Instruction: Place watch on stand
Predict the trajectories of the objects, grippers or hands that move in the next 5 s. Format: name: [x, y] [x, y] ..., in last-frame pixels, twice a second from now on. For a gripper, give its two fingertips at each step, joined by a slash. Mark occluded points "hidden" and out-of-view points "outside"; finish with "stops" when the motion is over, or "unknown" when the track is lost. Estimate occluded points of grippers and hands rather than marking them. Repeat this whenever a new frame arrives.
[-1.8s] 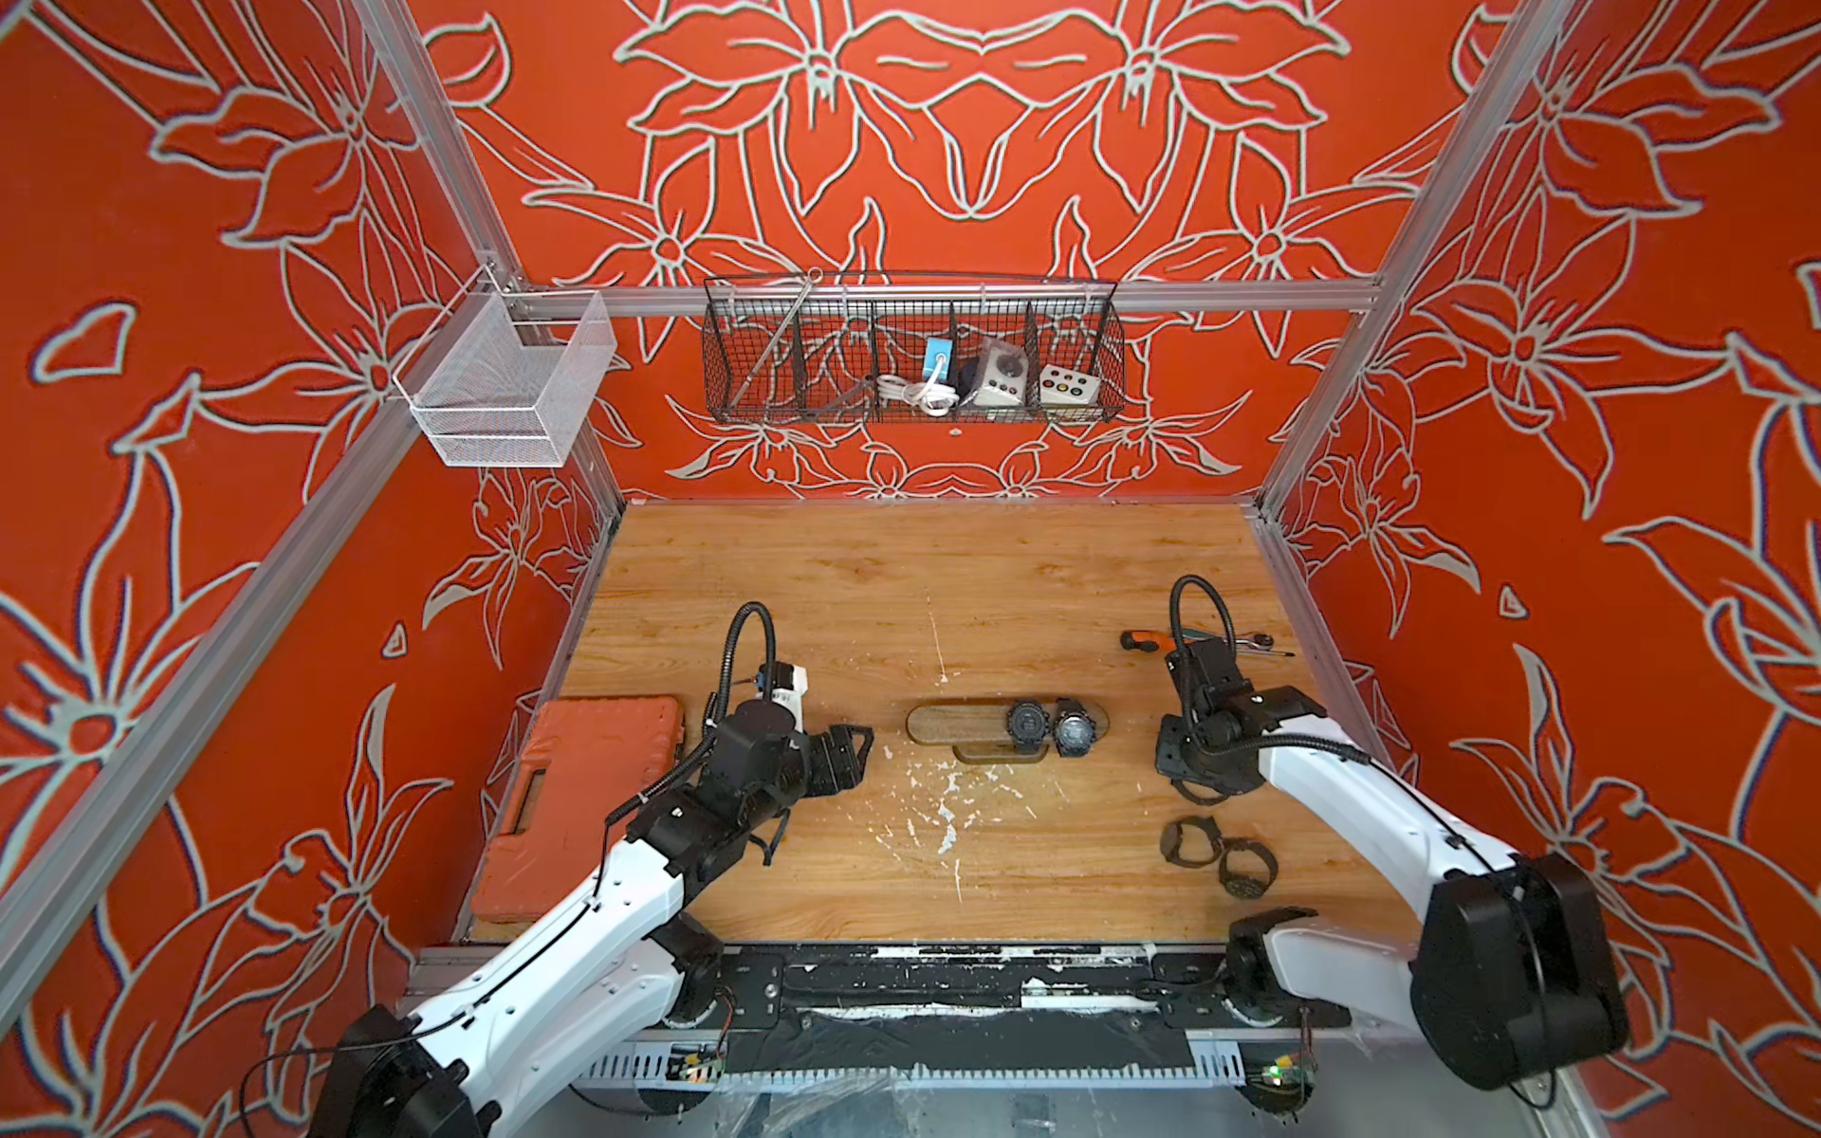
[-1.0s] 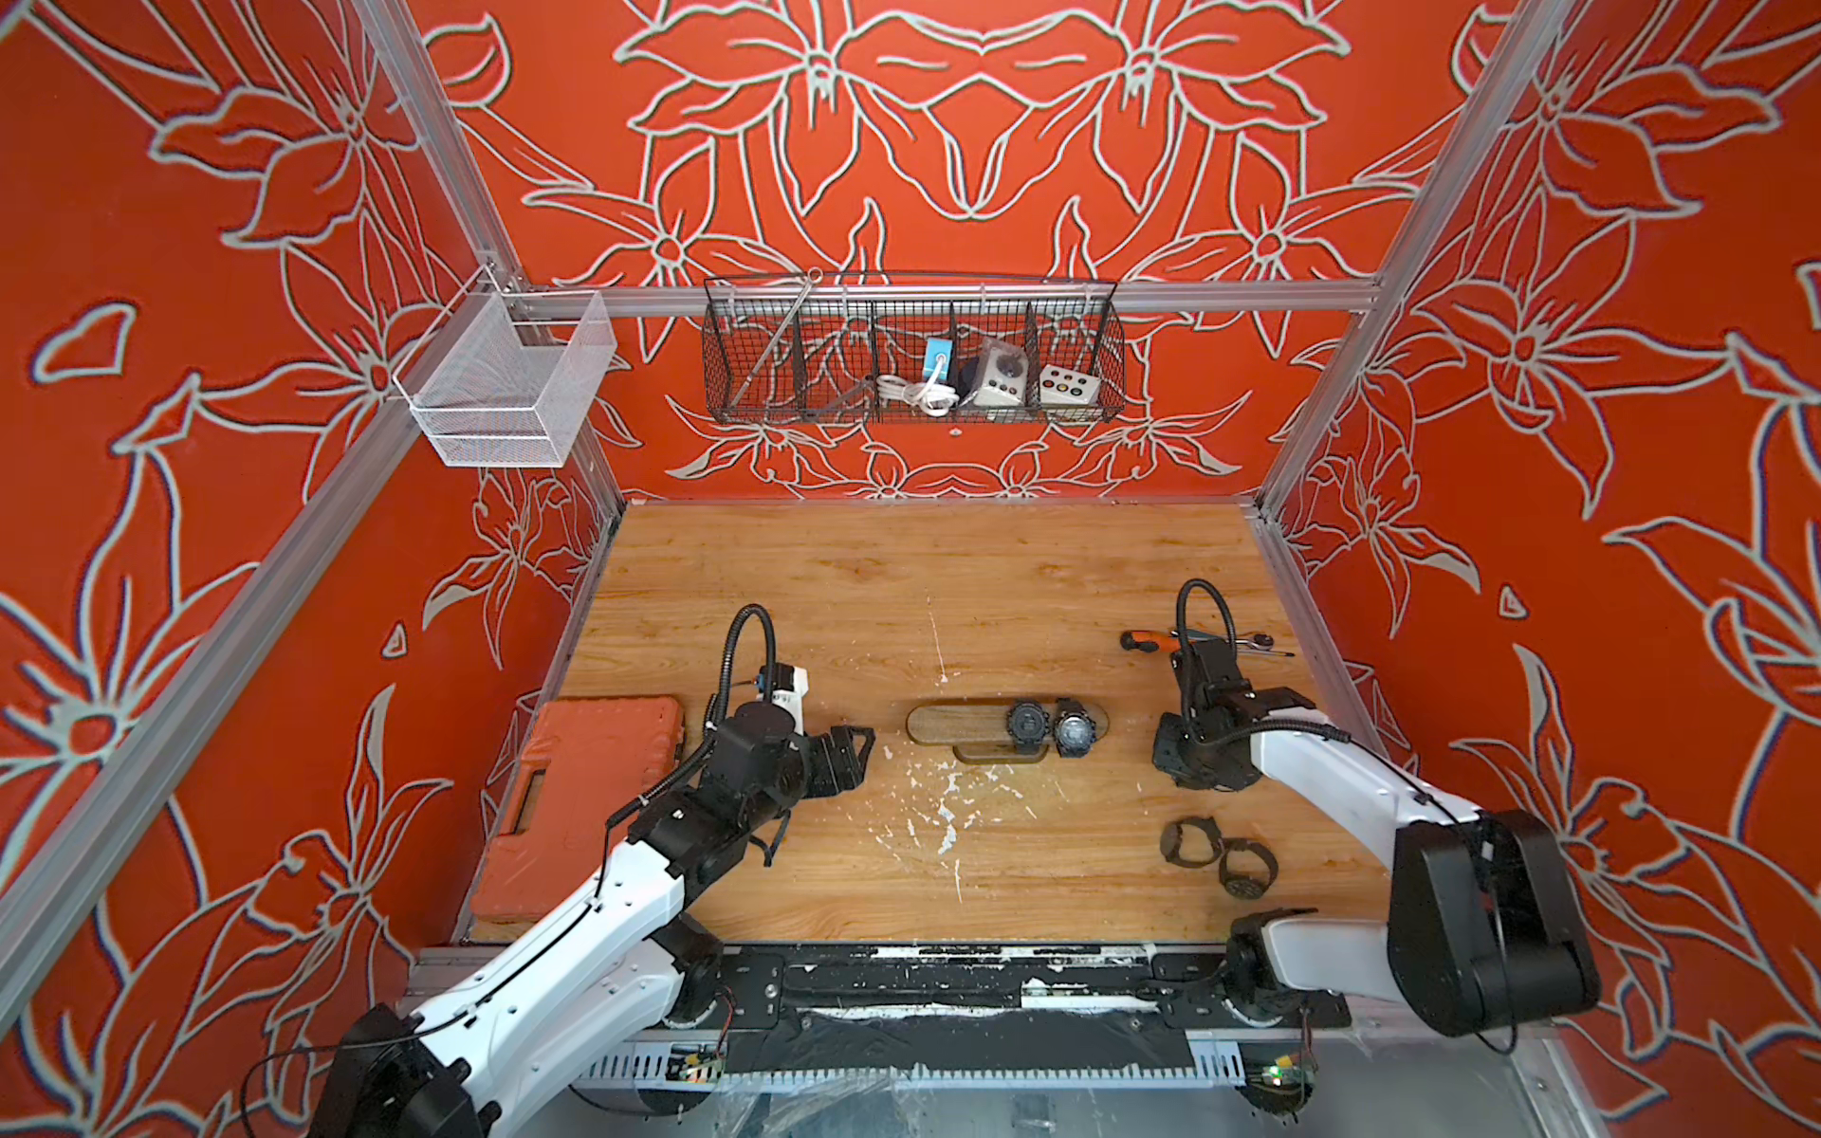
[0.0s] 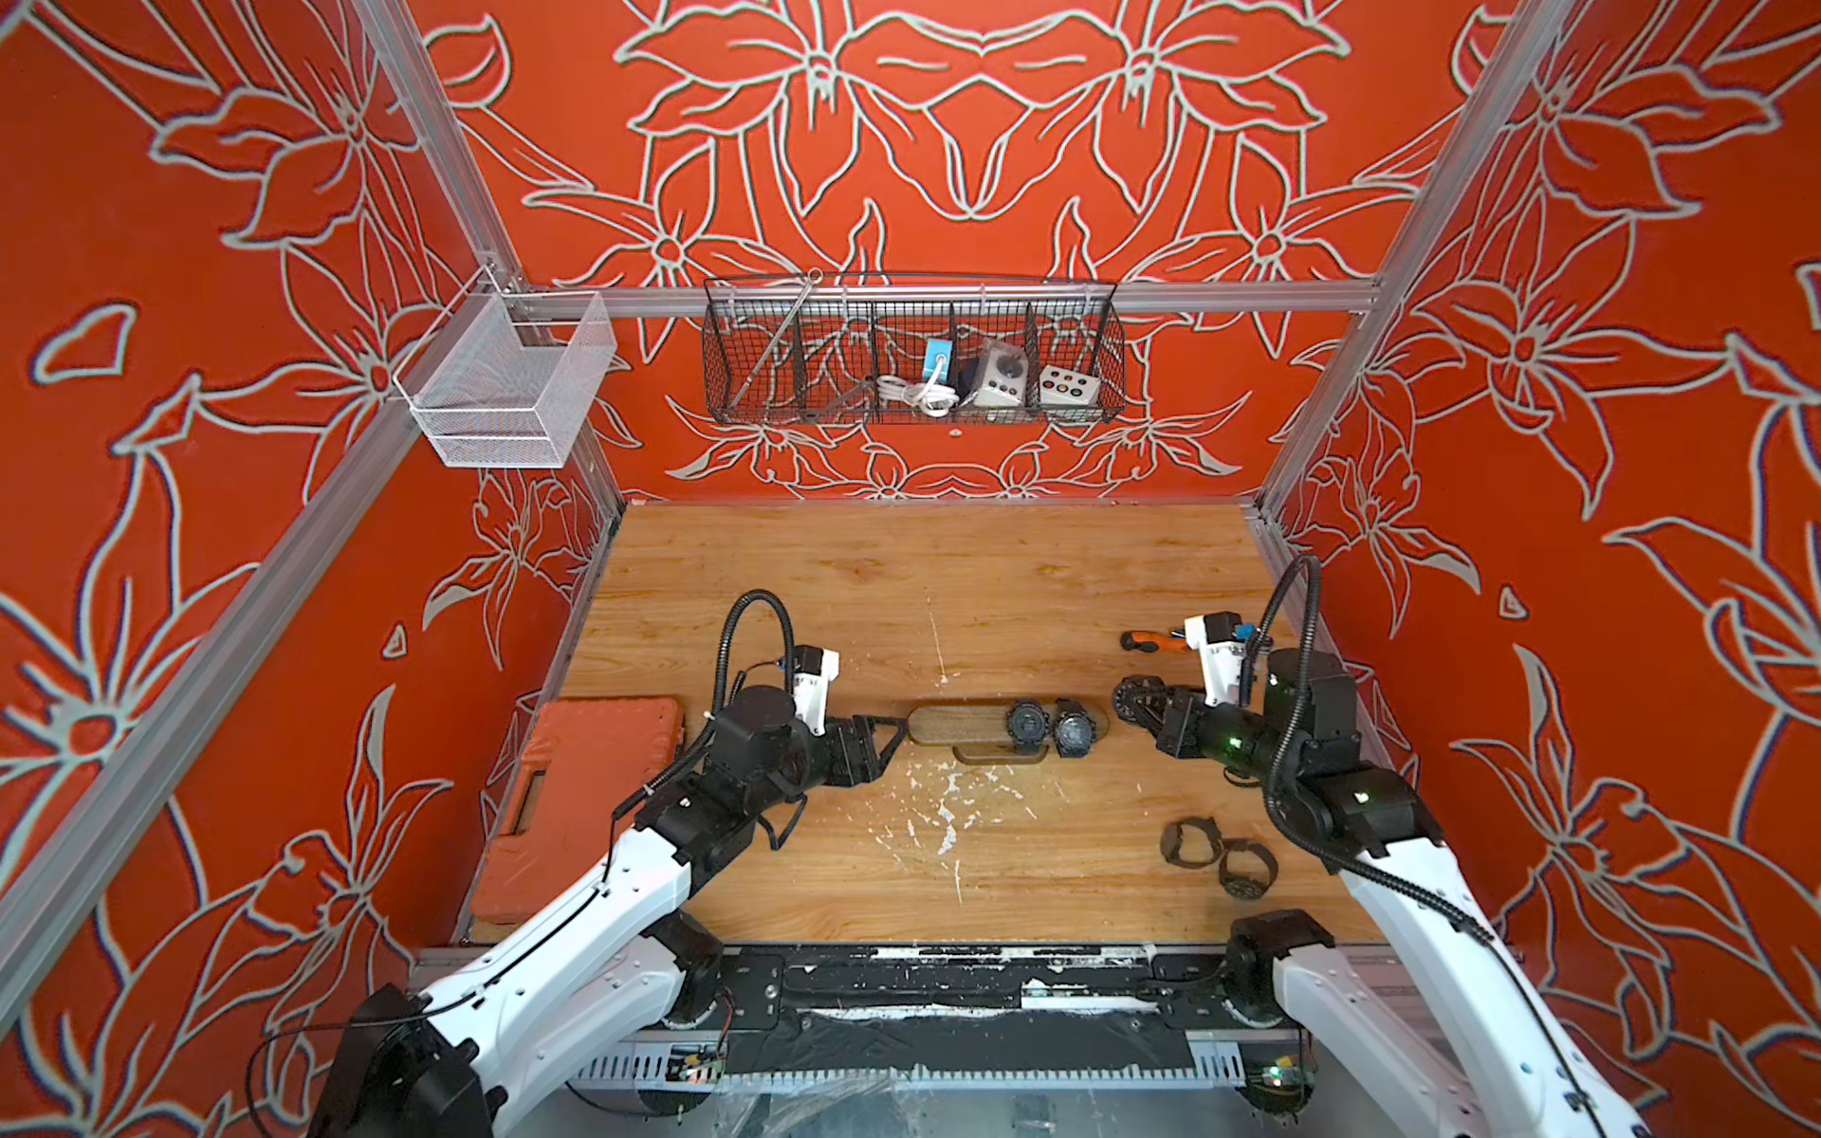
black digital watch: [1138, 700] [1103, 689] [1078, 677] [1066, 677] [1053, 675] [1048, 674] [1038, 677] [999, 699] [1023, 731] [1032, 740] [1023, 727]
left gripper: [908, 723]/[888, 757] [952, 728]/[936, 757] [1005, 732]/[991, 761] [1047, 710]/[1042, 742] [1040, 691]/[1046, 729] [1039, 680]/[1049, 714] [1029, 680]/[1037, 705] [987, 688]/[992, 705] [1008, 724]/[1009, 739] [1018, 732]/[1018, 747] [1009, 719]/[1016, 750]
right gripper: [1147, 703]/[1144, 720] [1117, 692]/[1112, 710] [1095, 683]/[1089, 703] [1081, 683]/[1072, 703] [1070, 681]/[1059, 700] [1067, 678]/[1056, 700] [1068, 670]/[1048, 702] [1071, 684]/[1035, 702] [1054, 737]/[1029, 763] [1048, 748]/[1031, 775] [1037, 733]/[1030, 754]

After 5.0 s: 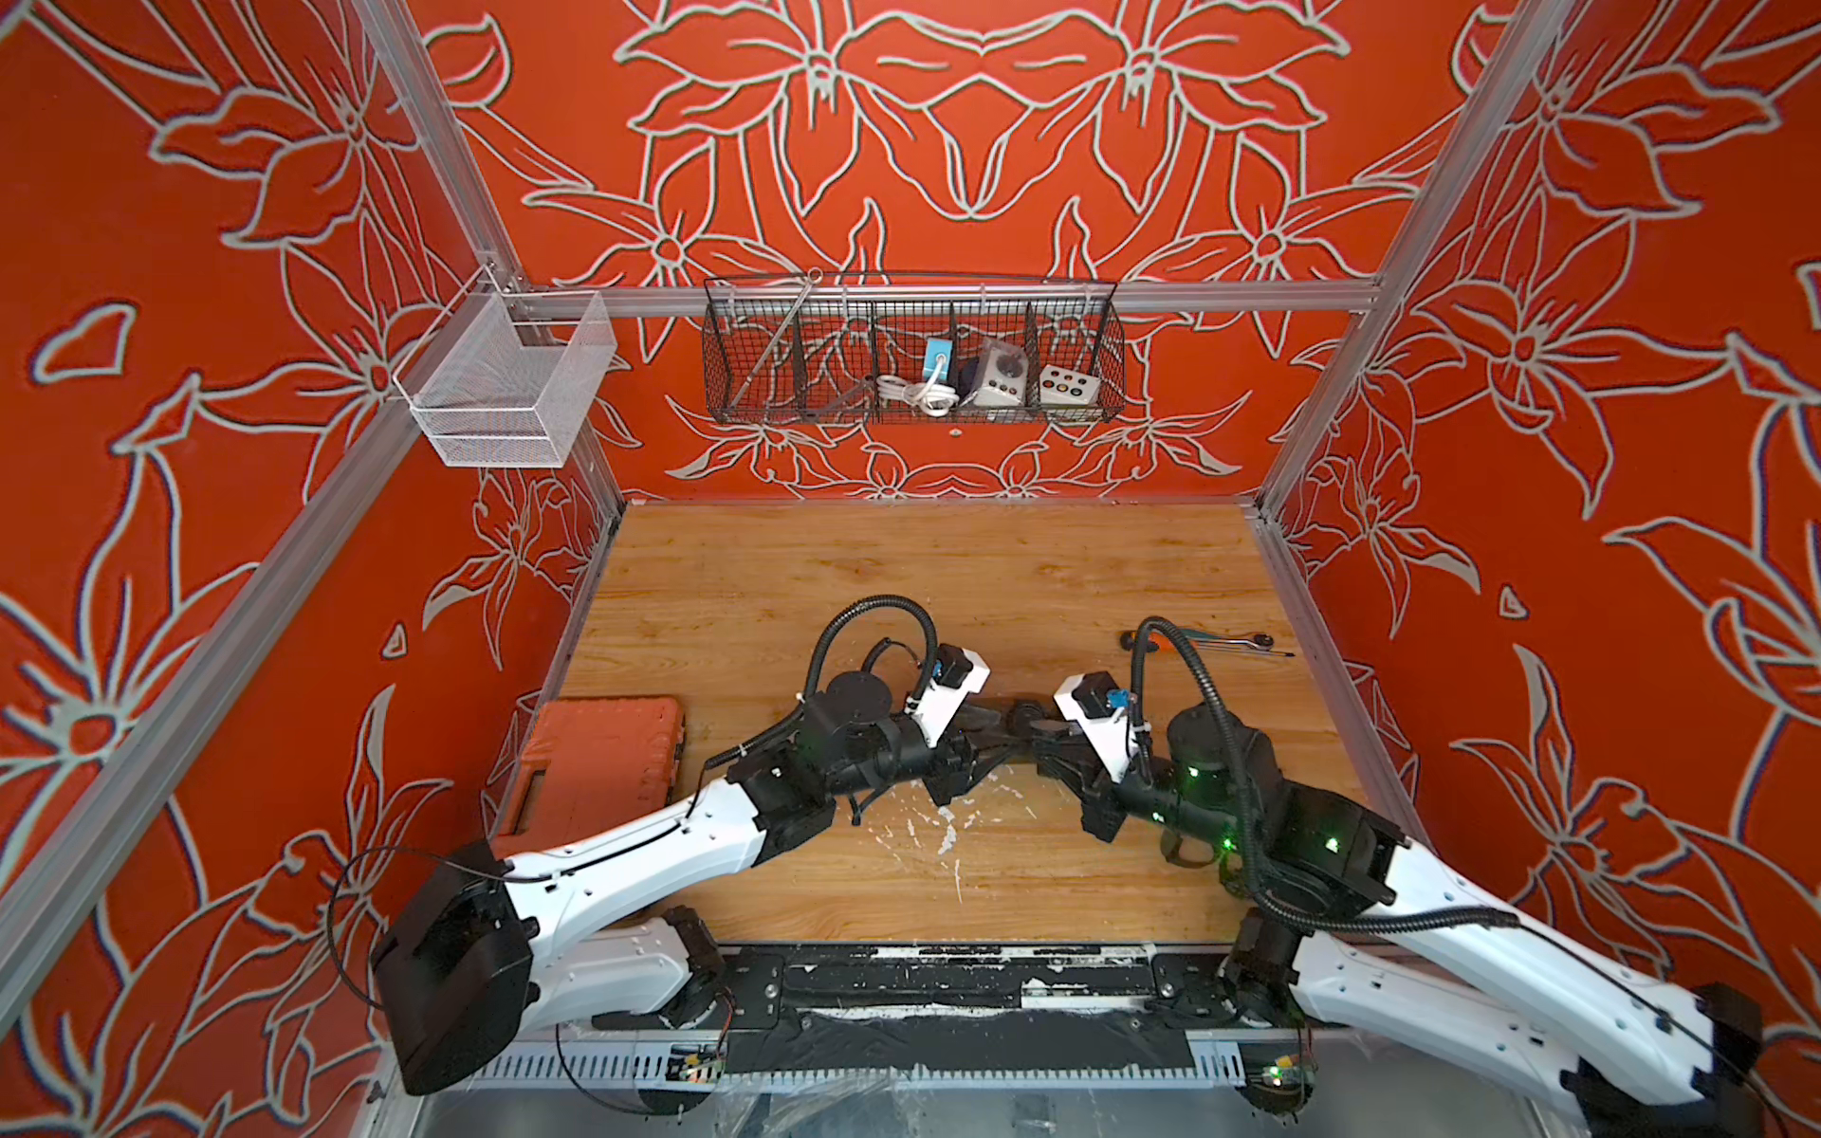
black digital watch: [1021, 725] [1024, 728] [990, 728] [967, 725] [955, 718] [950, 714] [950, 713] [944, 710] [914, 703] [885, 704] [904, 711]
left gripper: [1007, 717]/[1016, 751] [979, 723]/[965, 751] [984, 708]/[973, 743] [975, 707]/[969, 740] [966, 706]/[960, 733] [961, 706]/[956, 728] [958, 705]/[952, 728] [953, 702]/[948, 725] [930, 698]/[924, 723] [894, 704]/[888, 726] [915, 709]/[908, 734]
right gripper: [1036, 731]/[1030, 751] [1019, 720]/[1019, 740] [996, 723]/[996, 743] [975, 724]/[976, 744] [959, 725]/[962, 746] [953, 725]/[956, 748] [954, 724]/[957, 750] [963, 720]/[962, 755] [1015, 717]/[998, 762] [1084, 703]/[1084, 742] [1085, 701]/[1084, 737]

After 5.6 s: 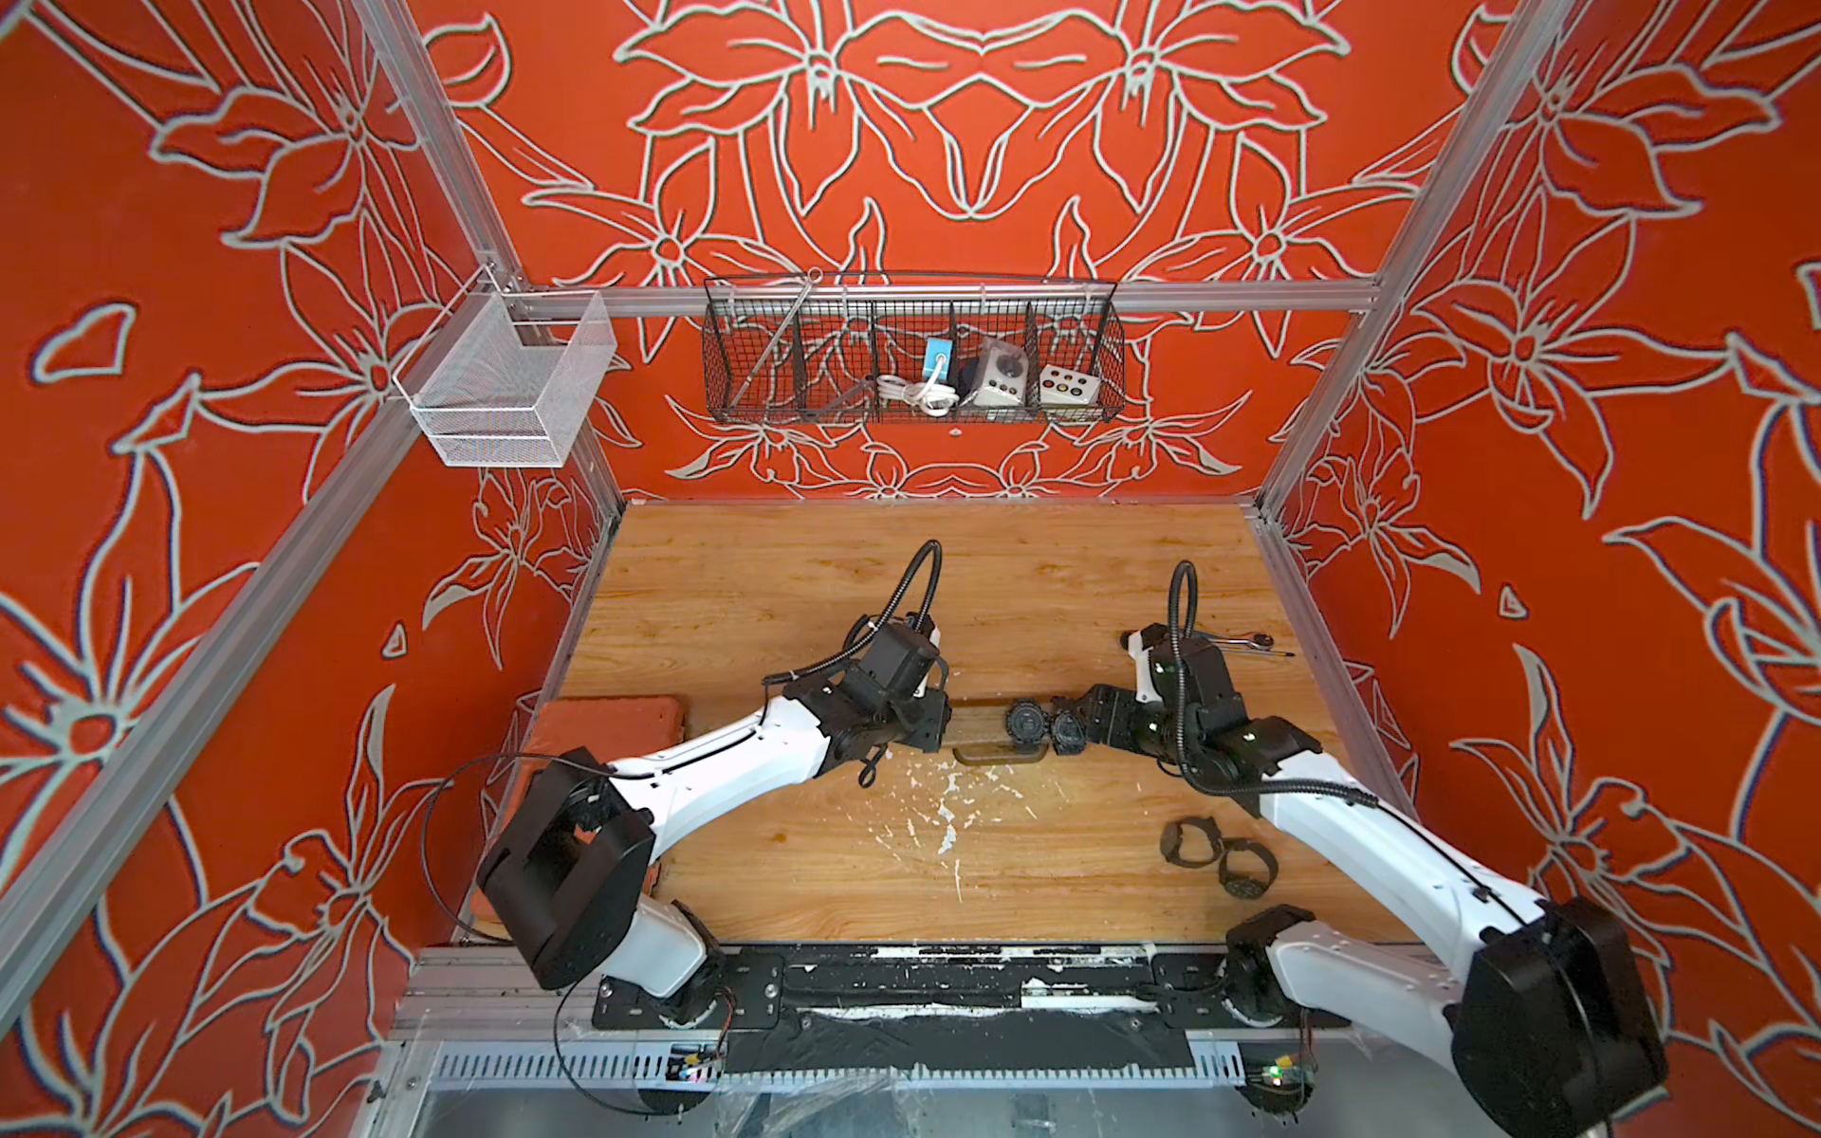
black digital watch: [928, 720] [956, 721] [982, 723] [985, 724] [987, 725] [987, 725] hidden hidden [987, 725] stops
dark watch with shiny face: [1246, 868] [1246, 868] [1246, 868] [1246, 868] [1246, 868] [1172, 816] [1020, 714] [1016, 722] [1024, 730] [1024, 753] [1025, 782]
left gripper: [942, 717]/[933, 743] [969, 718]/[961, 744] [993, 720]/[984, 745] [970, 723]/[958, 756] [929, 728]/[915, 769] [930, 728]/[925, 763] [1021, 717]/[1027, 736] [1019, 717]/[1024, 734] [1017, 735]/[1023, 752] [1027, 766]/[1033, 782] [1037, 795]/[1044, 813]
right gripper: [1087, 700]/[1084, 731] [1089, 702]/[1087, 734] [1093, 706]/[1090, 737] [1125, 721]/[1120, 758] [1162, 755]/[1165, 797] [1134, 762]/[1149, 802] [1036, 688]/[1033, 709] [1062, 678]/[1033, 692] [1063, 701]/[1042, 724] [1047, 718]/[1037, 756] [1036, 742]/[1038, 784]

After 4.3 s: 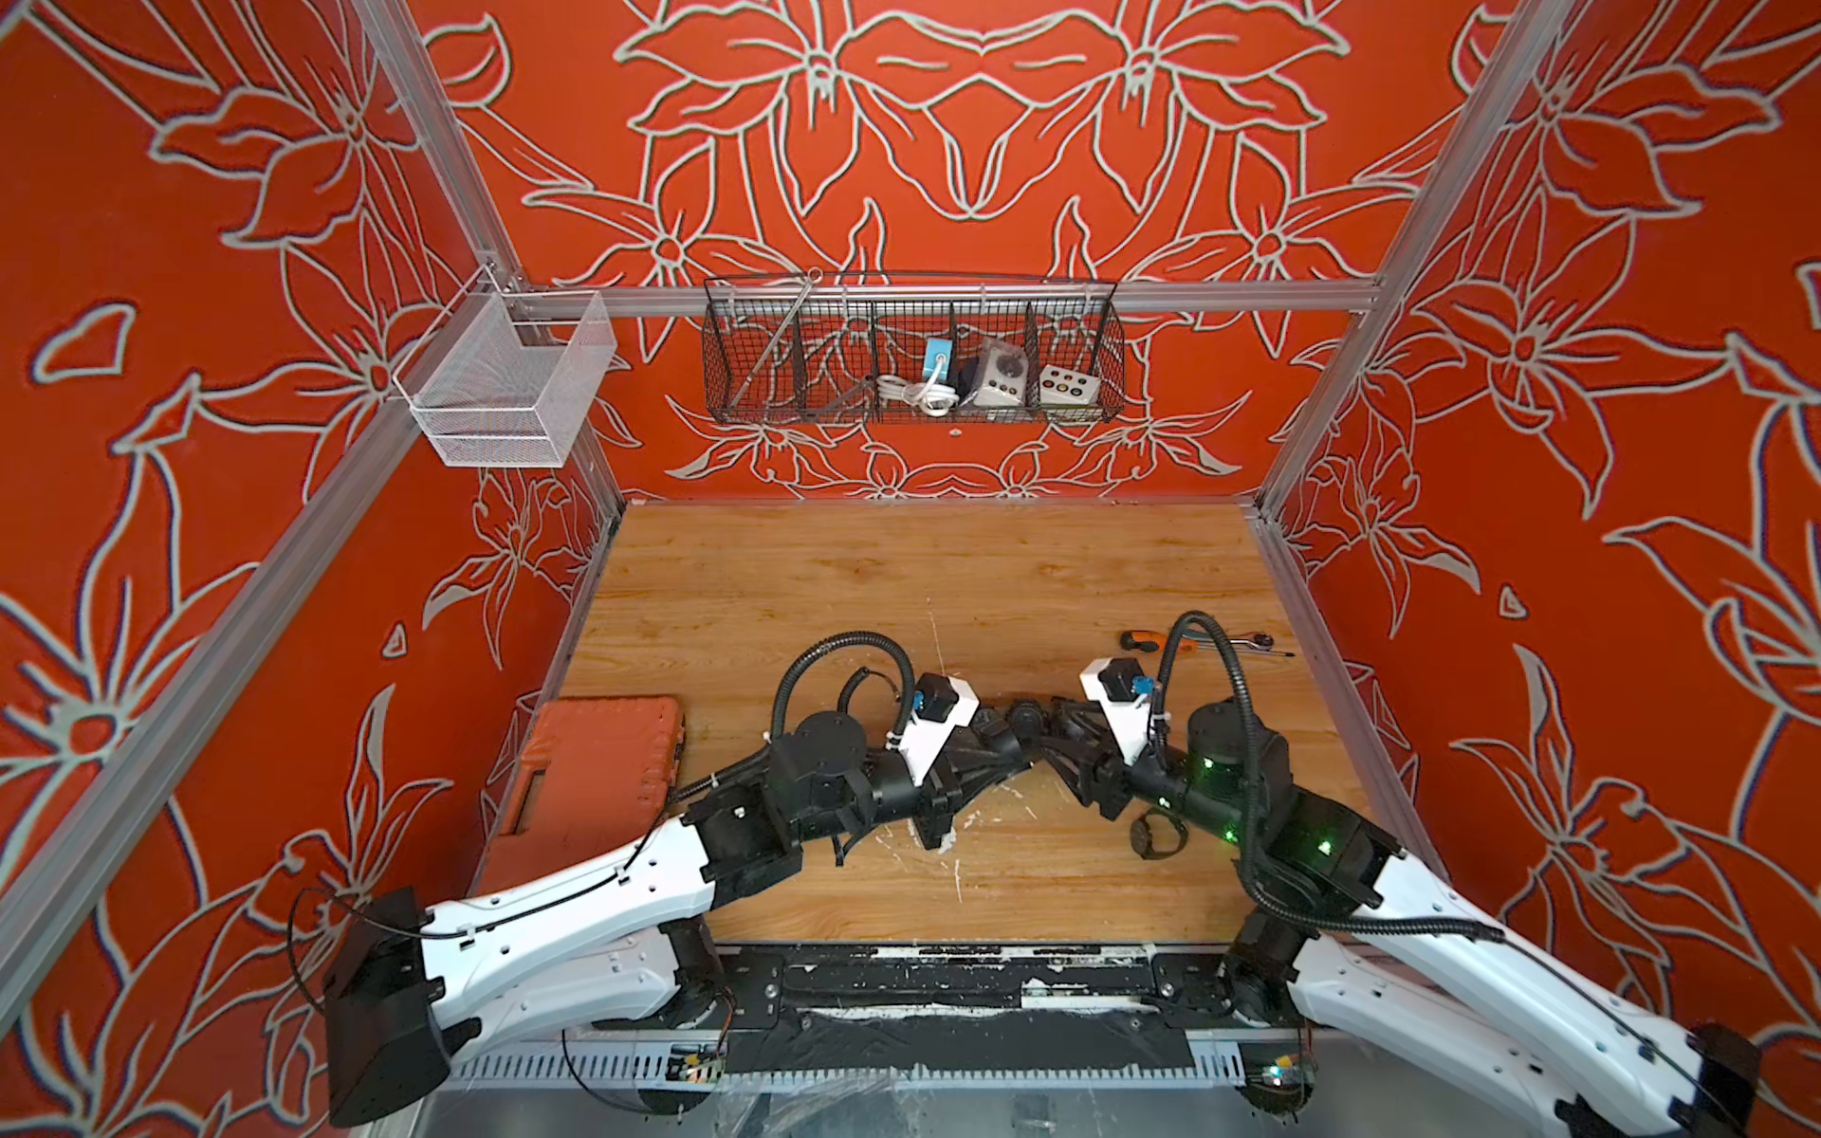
dark watch with shiny face: [1024, 734] [1024, 782] [1026, 781] [1027, 780] [1027, 751] [1030, 720] [1036, 708] [1036, 706] [1024, 708] stops
left gripper: [1021, 748]/[1027, 762] [1036, 794]/[1041, 811] [1040, 797]/[1047, 815] [1044, 799]/[1053, 819] [1022, 774]/[1034, 792] [987, 748]/[1019, 771] [965, 768]/[1010, 777] [970, 757]/[1021, 768] [982, 726]/[1024, 756] stops
right gripper: [1053, 706]/[1036, 737] [1039, 737]/[1039, 785] [1032, 749]/[1037, 782] [1027, 760]/[1036, 780] [1032, 737]/[1037, 757] [1039, 714]/[1039, 734] stops

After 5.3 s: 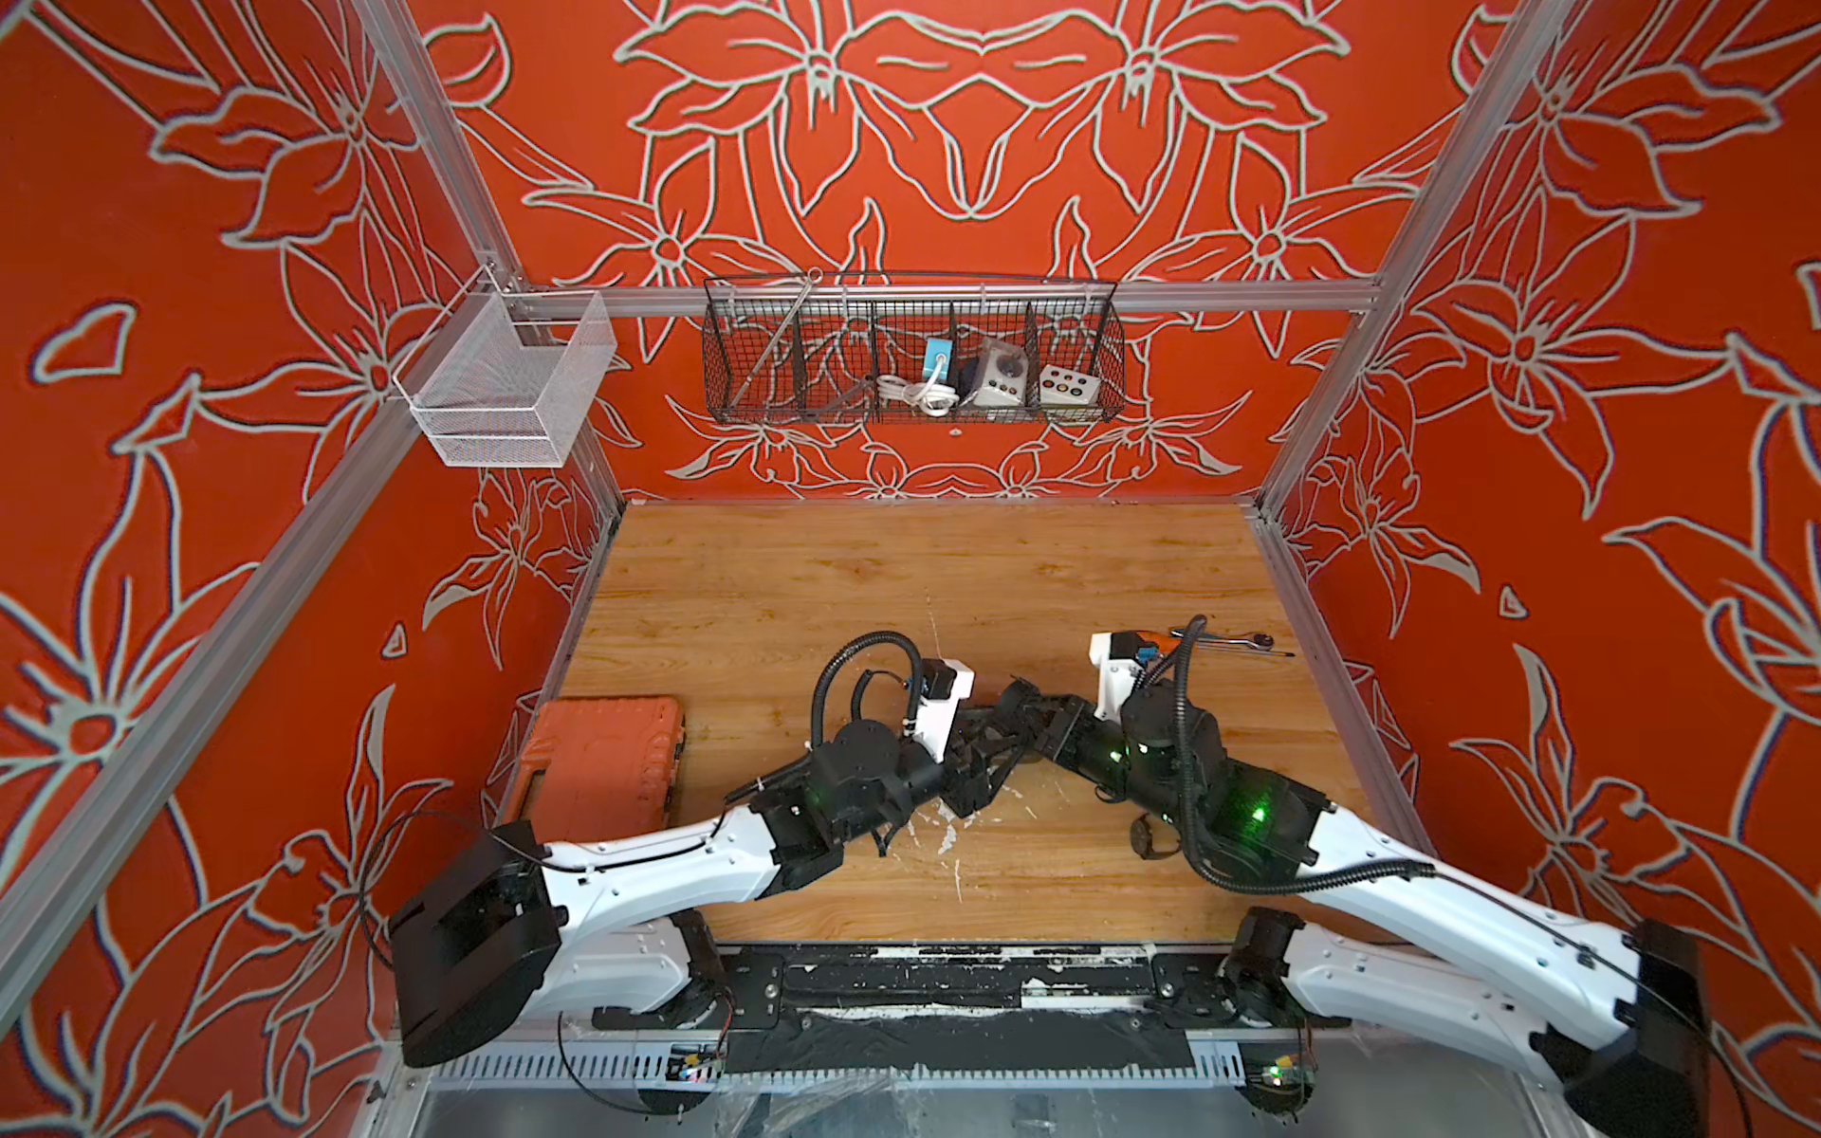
dark watch with shiny face: [1019, 711] [1019, 711] [1019, 711] [1018, 712] [1009, 712] [955, 710] [895, 719] [899, 720] [905, 723] [914, 721] [927, 720]
left gripper: [990, 714]/[1024, 745] [996, 716]/[1023, 744] [1002, 718]/[1021, 741] [1006, 719]/[1020, 738] [1002, 714]/[1012, 731] [957, 710]/[957, 729] [905, 719]/[895, 742] [910, 720]/[899, 743] [917, 721]/[905, 747] [925, 721]/[914, 747] [939, 720]/[927, 745]
right gripper: [1030, 703]/[1027, 725] [1030, 703]/[1027, 725] [1030, 703]/[1027, 725] [1028, 698]/[1026, 728] [1029, 695]/[1027, 734] [1071, 707]/[1064, 747] [1115, 708]/[1112, 751] [1118, 717]/[1115, 760] [1112, 715]/[1109, 754] [1107, 706]/[1103, 741] [1104, 699]/[1100, 729]

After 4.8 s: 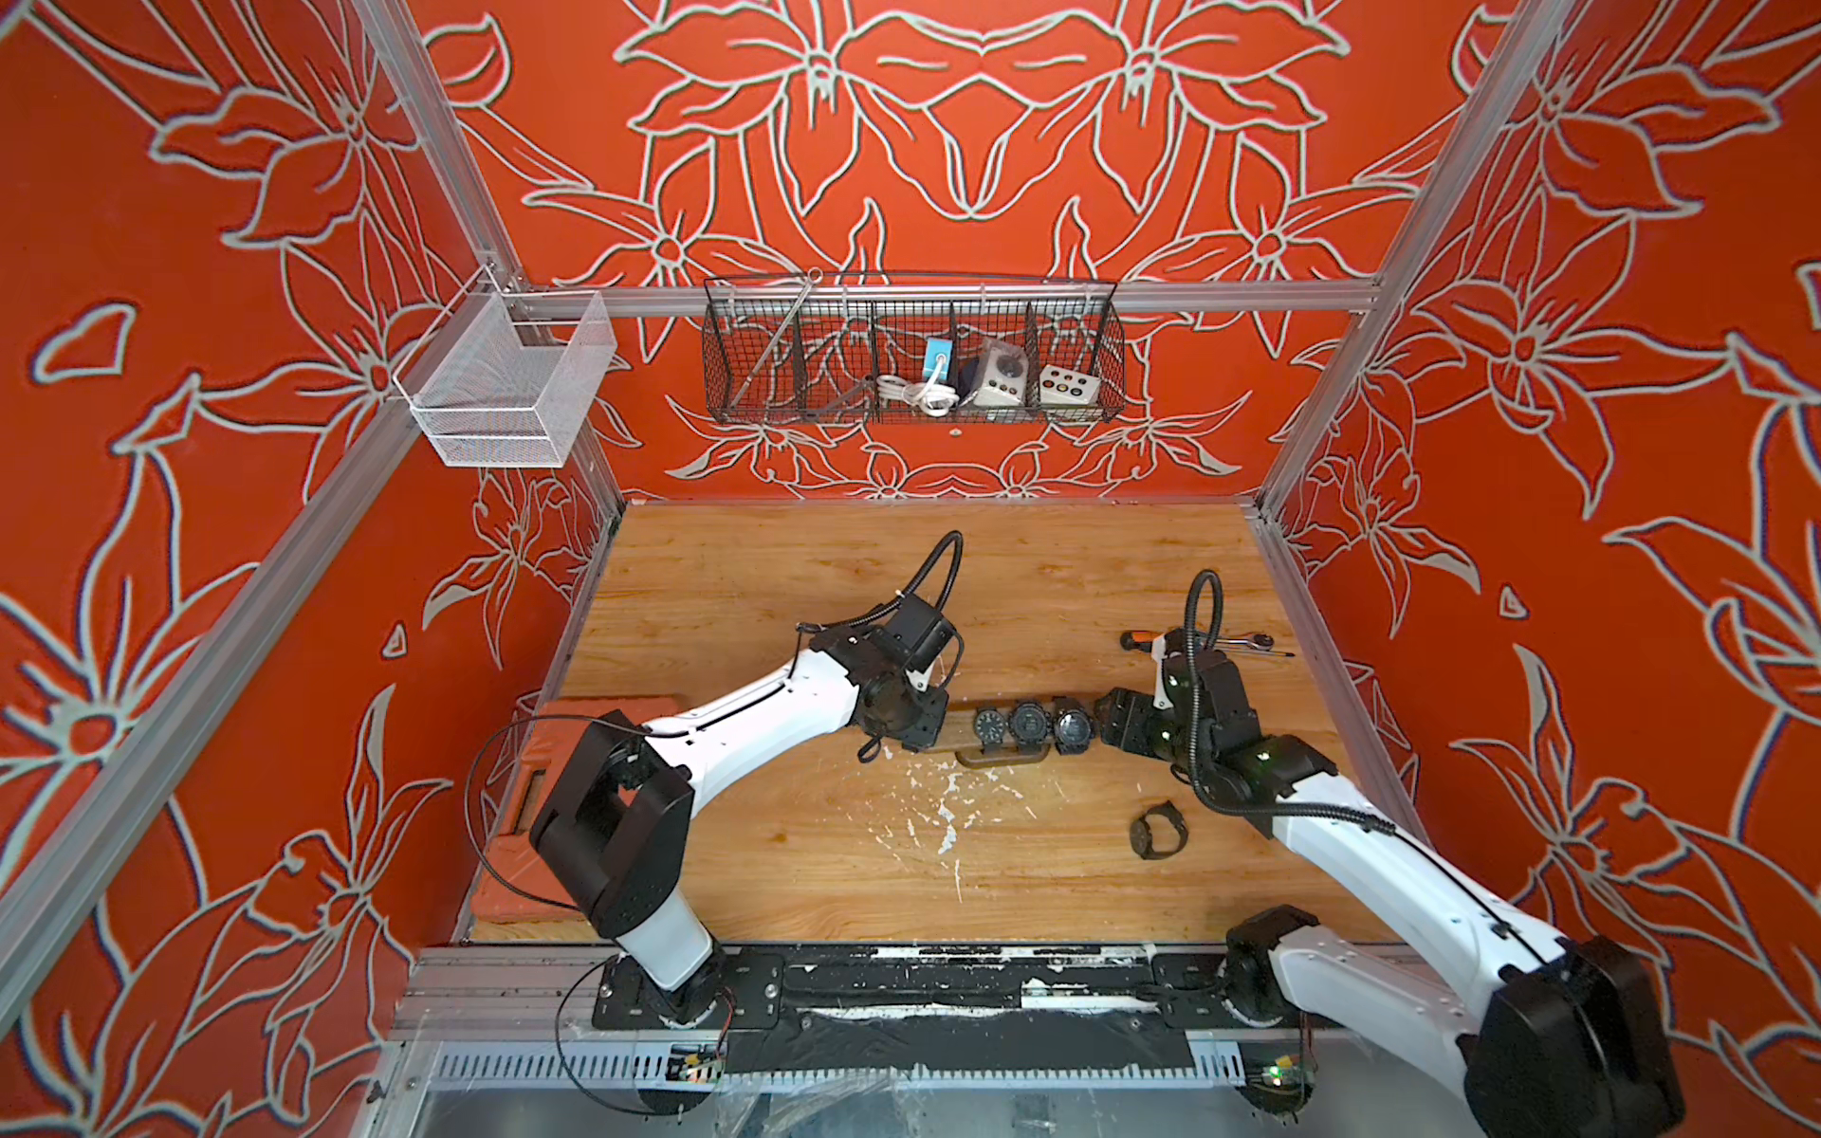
dark watch with shiny face: [922, 720] [933, 720] [939, 725] [941, 728] [944, 728] [947, 728] [952, 731] [964, 731] [978, 731] stops
left gripper: [933, 720]/[922, 745] [945, 720]/[933, 745] [950, 725]/[939, 754] [952, 728]/[941, 756] [955, 728]/[944, 757] [958, 728]/[947, 757] [963, 728]/[952, 757] [980, 726]/[967, 754] [995, 725]/[981, 754] [961, 736]/[945, 778] [861, 726]/[854, 774]
right gripper: [1104, 700]/[1098, 731] [1104, 697]/[1101, 725] [1104, 697]/[1101, 725] [1106, 695]/[1103, 723] [1109, 694]/[1106, 724] [1112, 694]/[1109, 725] [1124, 687]/[1119, 721] [1127, 686]/[1121, 720] [1140, 691]/[1134, 725] [1160, 726]/[1154, 763] [1174, 776]/[1161, 813]

